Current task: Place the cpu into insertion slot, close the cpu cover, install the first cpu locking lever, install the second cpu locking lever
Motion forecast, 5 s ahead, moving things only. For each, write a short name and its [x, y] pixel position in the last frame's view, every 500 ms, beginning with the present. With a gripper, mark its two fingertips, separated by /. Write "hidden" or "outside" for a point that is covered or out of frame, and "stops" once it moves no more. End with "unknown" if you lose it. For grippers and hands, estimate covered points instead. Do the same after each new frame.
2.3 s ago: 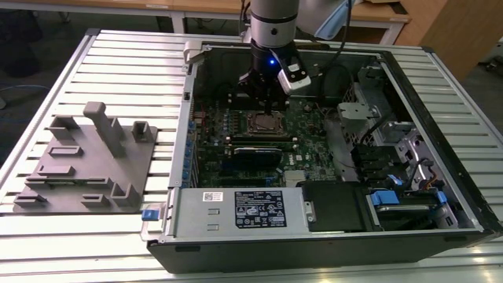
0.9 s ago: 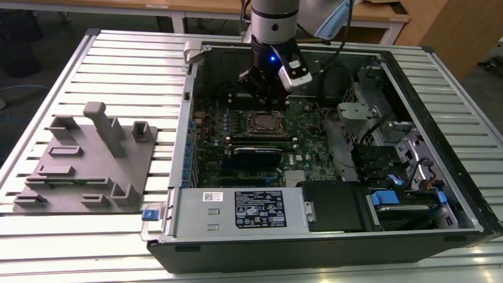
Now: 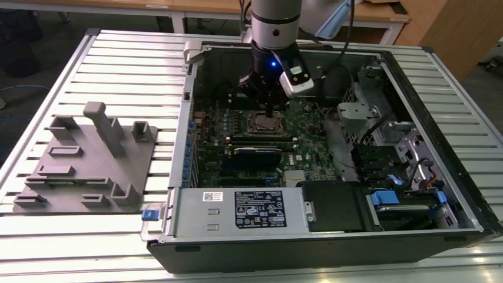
gripper: [269, 119]/[268, 119] [269, 122]/[269, 122] [269, 123]/[269, 123] [269, 124]/[269, 124] [269, 125]/[268, 125] [267, 126]/[266, 126] [266, 128]/[266, 128] [263, 129]/[262, 129] [259, 130]/[259, 130] [257, 132]/[256, 132] [255, 134]/[255, 134]

